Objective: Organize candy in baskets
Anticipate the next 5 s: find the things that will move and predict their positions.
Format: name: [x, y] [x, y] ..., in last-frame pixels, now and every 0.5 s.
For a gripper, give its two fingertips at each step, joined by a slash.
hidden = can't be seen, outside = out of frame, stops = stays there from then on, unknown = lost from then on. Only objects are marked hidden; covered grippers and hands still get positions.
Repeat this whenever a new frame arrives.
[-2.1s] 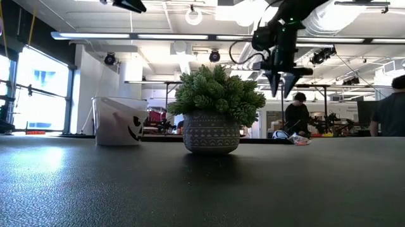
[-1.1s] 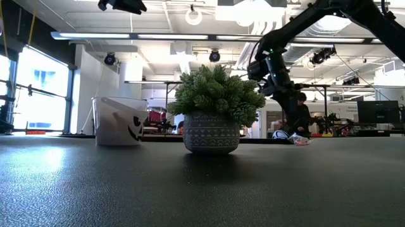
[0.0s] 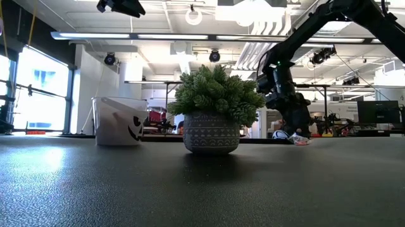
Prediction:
right gripper: [295, 136]/[306, 136] [293, 136]/[306, 136] [290, 135]/[304, 136] [290, 135]/[303, 135] [286, 132]/[297, 131] [282, 129]/[292, 128] [281, 127]/[289, 126] [280, 125]/[288, 123] [274, 116]/[282, 115] [260, 105]/[268, 105] [279, 124]/[287, 124]

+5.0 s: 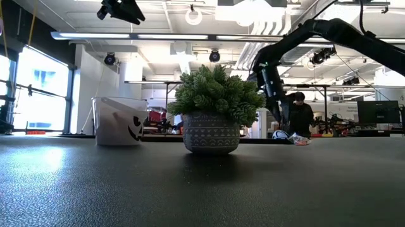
left gripper: [139, 25]/[145, 20] [137, 28]/[142, 23] [134, 31]/[140, 27] [137, 27]/[142, 23] stops
right gripper: [279, 124]/[287, 124] [271, 111]/[278, 111] [263, 98]/[270, 99] [327, 109]/[337, 108] [342, 130]/[353, 130] [313, 135]/[324, 135] [291, 137]/[302, 138] [277, 140]/[289, 145] [271, 133]/[282, 137] [265, 122]/[275, 127] [275, 109]/[285, 111]

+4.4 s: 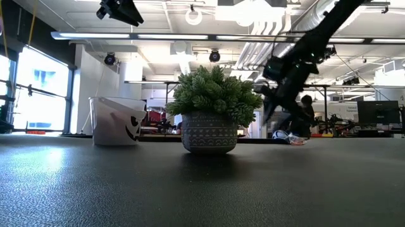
left gripper: [138, 26]/[144, 23] [137, 27]/[143, 23] [137, 28]/[143, 24] [137, 28]/[142, 24] [137, 28]/[142, 24] [136, 28]/[142, 24] [135, 29]/[141, 25] [134, 31]/[139, 27] stops
right gripper: [263, 125]/[273, 130] [273, 111]/[283, 114] [283, 98]/[293, 99] [285, 98]/[295, 99] [285, 102]/[294, 103] [282, 109]/[291, 110] [278, 117]/[285, 117] [273, 120]/[281, 120] [272, 116]/[280, 116] [278, 112]/[287, 113] [294, 114]/[302, 114]

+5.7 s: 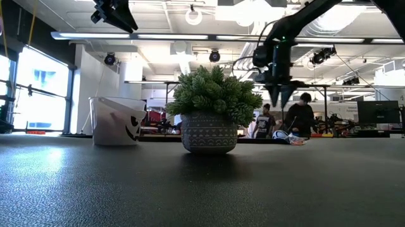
left gripper: [132, 33]/[137, 29] [132, 33]/[137, 30] [132, 33]/[137, 30] [132, 33]/[137, 30] [131, 33]/[137, 30] [139, 30]/[144, 26] [153, 32]/[158, 26] [164, 25]/[168, 18] [173, 14]/[177, 5] [173, 6]/[175, 3] [170, 1]/[172, 0]
right gripper: [274, 107]/[282, 108] [267, 107]/[275, 106] [265, 106]/[272, 106] [275, 107]/[284, 107] [288, 91]/[297, 93] [341, 65]/[355, 67] outside outside outside outside outside

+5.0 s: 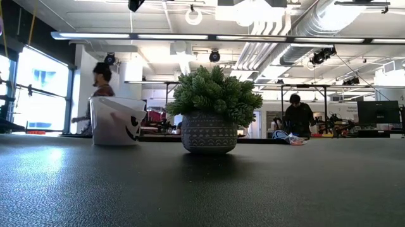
green plastic bucket: hidden hidden hidden hidden hidden hidden hidden hidden [383, 49] [370, 76] [368, 80]
right gripper: outside outside outside outside outside outside outside outside [380, 38]/[389, 38] [368, 44]/[378, 44] [361, 50]/[370, 50]

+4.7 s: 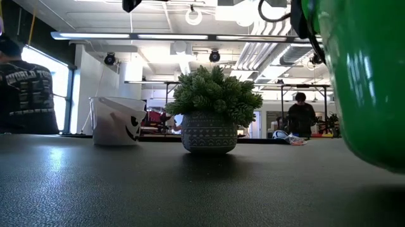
green plastic bucket: [367, 77] [368, 80] [369, 76] [370, 78] [369, 81] [367, 82] [364, 84] stops
left gripper: [168, 1]/[170, 0] [167, 1]/[170, 0] outside outside outside outside [164, 1]/[166, 0] [160, 4]/[162, 1] [153, 8]/[157, 2] [153, 4]/[155, 1] [153, 3]/[155, 0]
right gripper: [361, 47]/[370, 47] [360, 47]/[370, 47] [358, 29]/[368, 29] [356, 33]/[366, 33] [354, 44]/[364, 44] [343, 44]/[356, 44] [326, 41]/[344, 41] [293, 89]/[304, 90] [284, 114]/[293, 115] [289, 131]/[298, 132] [292, 142]/[302, 140]

